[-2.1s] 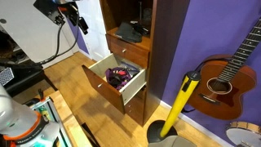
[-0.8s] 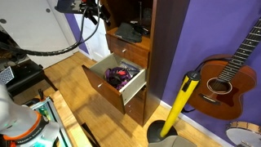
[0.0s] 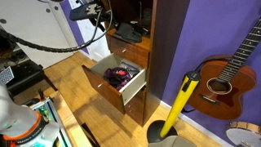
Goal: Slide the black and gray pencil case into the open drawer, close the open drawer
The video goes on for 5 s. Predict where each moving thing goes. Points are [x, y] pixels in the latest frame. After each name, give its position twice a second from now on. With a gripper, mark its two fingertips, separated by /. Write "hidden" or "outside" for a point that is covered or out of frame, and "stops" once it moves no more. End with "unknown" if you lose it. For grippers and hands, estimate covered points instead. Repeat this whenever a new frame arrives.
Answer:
black and gray pencil case: [130, 32] [130, 32] [130, 32] [130, 32] [129, 33] [124, 35] [120, 40] [115, 45] [110, 49] [110, 51] [108, 52]
gripper: [118, 30]/[105, 31] [125, 27]/[112, 30] [129, 28]/[117, 30] [128, 31]/[119, 32] [123, 31]/[120, 31] [117, 33]/[115, 33] [111, 37]/[109, 37] [105, 41]/[102, 41] [100, 45]/[98, 45] [101, 47]/[98, 47] [100, 48]/[98, 48]

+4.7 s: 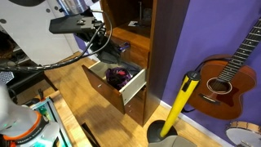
black and gray pencil case: [110, 52] [107, 53] [110, 56] [113, 62] [111, 79] stops
gripper: [101, 48]/[98, 48] [101, 47]/[98, 47] [101, 50]/[98, 51] [103, 53]/[101, 53] [109, 51]/[97, 52] [110, 44]/[93, 44] [98, 45]/[83, 38] [94, 58]/[79, 50] [97, 77]/[84, 70] [101, 85]/[90, 77] [107, 86]/[97, 78]

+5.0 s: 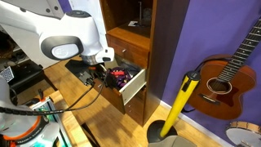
black and gray pencil case: [111, 79] [111, 79] [112, 78] [112, 78] [112, 78] [112, 78] [113, 77] [119, 73] [124, 69] [127, 66] [129, 66]
wooden drawer with cream interior: [115, 81] [115, 81] [115, 81] [115, 81] [115, 81] [115, 81] [116, 81] [120, 77] [124, 73] [127, 71] [129, 70]
gripper: [107, 86]/[97, 78] [108, 87]/[98, 79] [116, 82]/[106, 75] [115, 81]/[106, 73] [101, 83]/[91, 74] [96, 90]/[86, 81] [107, 89]/[97, 81] [116, 86]/[107, 79] [123, 82]/[114, 75] [128, 80]/[120, 72] [131, 77]/[124, 69]

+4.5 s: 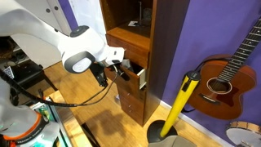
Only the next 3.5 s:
gripper: [128, 79]/[121, 72] [132, 77]/[124, 69] [134, 74]/[127, 66] [137, 71]/[130, 63] [139, 67]/[131, 59] [128, 55]/[119, 47] [111, 50]/[101, 41] [103, 48]/[93, 40]

